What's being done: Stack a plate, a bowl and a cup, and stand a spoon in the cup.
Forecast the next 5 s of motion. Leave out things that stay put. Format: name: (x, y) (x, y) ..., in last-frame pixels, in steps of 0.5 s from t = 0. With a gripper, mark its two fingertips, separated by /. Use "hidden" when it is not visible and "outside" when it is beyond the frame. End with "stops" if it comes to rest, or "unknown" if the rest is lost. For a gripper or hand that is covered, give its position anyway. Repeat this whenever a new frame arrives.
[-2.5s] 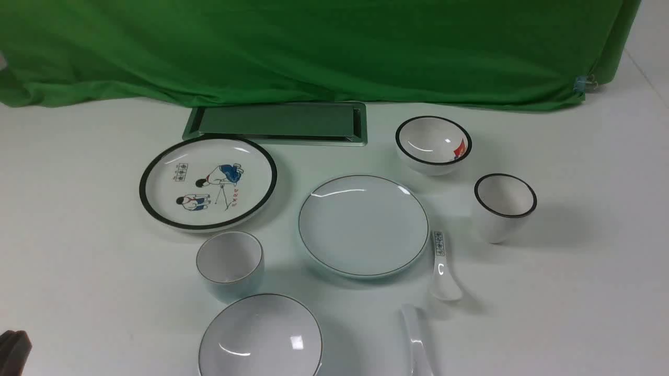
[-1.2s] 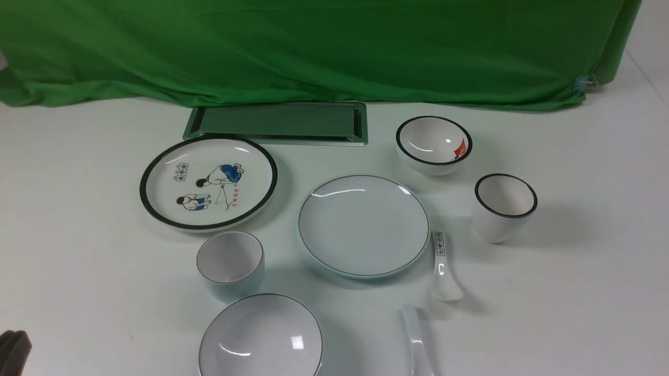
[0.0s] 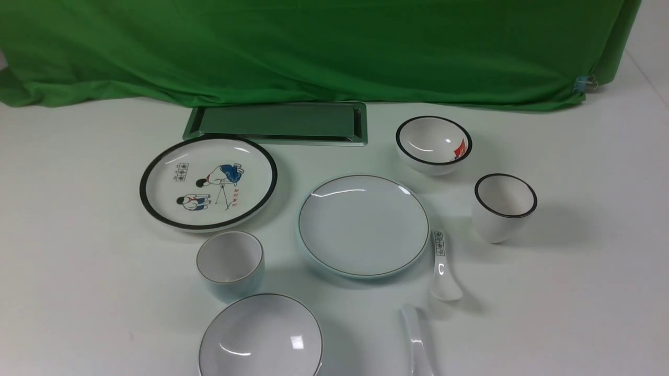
pale blue bowl: (260, 343) (260, 343) (260, 343) (260, 343) (262, 352) (293, 314) (359, 225) (365, 204) (360, 207) stops
robot's left gripper: outside outside (106, 333)/(107, 334) (184, 325)/(224, 342) (208, 349)/(215, 351) (227, 325)/(230, 326) (312, 190)/(315, 191) (326, 183)/(328, 184) (324, 191)/(328, 192) (303, 149)/(336, 159) (188, 192)/(222, 209)
robot's right gripper: outside outside (645, 300)/(647, 299) (603, 335)/(606, 333) (582, 303)/(585, 300) (581, 302)/(585, 299) (581, 301)/(584, 297) (587, 312)/(592, 307) (570, 274)/(575, 269) (570, 275)/(575, 269) (572, 281)/(579, 274)

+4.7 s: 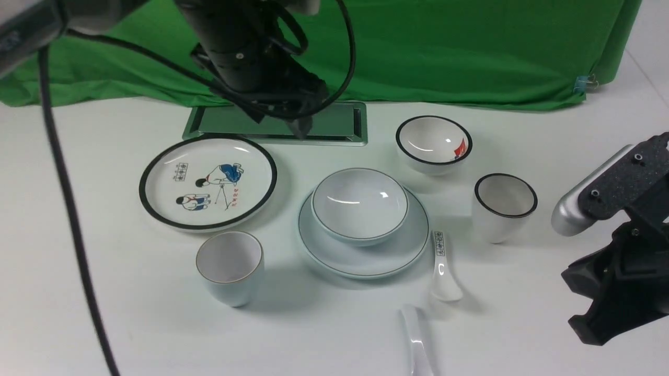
pale blue cup: (230, 268) (230, 268) (238, 256) (283, 205) (356, 194) (365, 194) stops
plain white ceramic spoon: (418, 349) (418, 349) (418, 349) (418, 349) (418, 349) (418, 349) (418, 349) (418, 349) (418, 349) (418, 349) (422, 298)
robot's left gripper: (268, 116)/(305, 130) (187, 238)/(219, 254) (210, 251)/(216, 254) (281, 170)/(284, 171) (339, 179)/(341, 180) (333, 165)/(347, 172) (272, 76)/(297, 89) (192, 254)/(192, 254) (144, 302)/(145, 302) (148, 298)/(148, 298) (149, 294)/(149, 294)
robot's right gripper: (570, 277)/(577, 271) (571, 280)/(578, 273) (569, 276)/(576, 270) (567, 274)/(576, 267) (565, 270)/(574, 262) (567, 275)/(586, 261) (524, 309)/(548, 284) (420, 354)/(451, 320) (388, 346)/(428, 320) (386, 342)/(418, 324) (372, 253)/(384, 245)

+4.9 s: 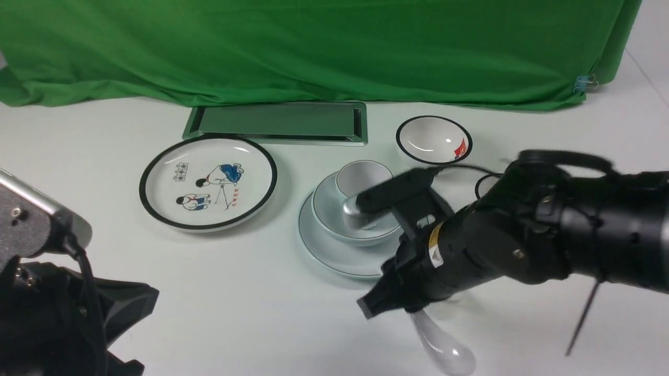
plain white ceramic spoon: (434, 332) (374, 162) (361, 129) (355, 146) (350, 163) stops
robot's left gripper: (148, 298)/(148, 298) (151, 282)/(152, 283) (151, 282)/(152, 282) (152, 277)/(153, 277) stops
robot's right gripper: (387, 290)/(399, 282) (333, 103)/(346, 95) (339, 104)/(351, 98) (339, 107)/(358, 97) (454, 97)/(456, 96) (653, 163)/(655, 161) outside outside outside outside outside

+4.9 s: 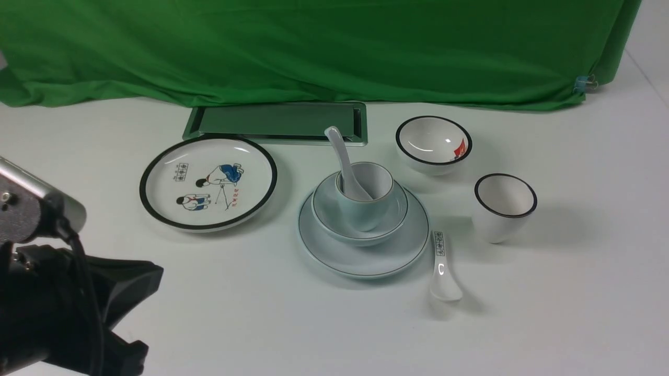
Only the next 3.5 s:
robot's left gripper: (152, 275)/(153, 276) (153, 275)/(153, 275) (34, 264)/(35, 265) outside stops

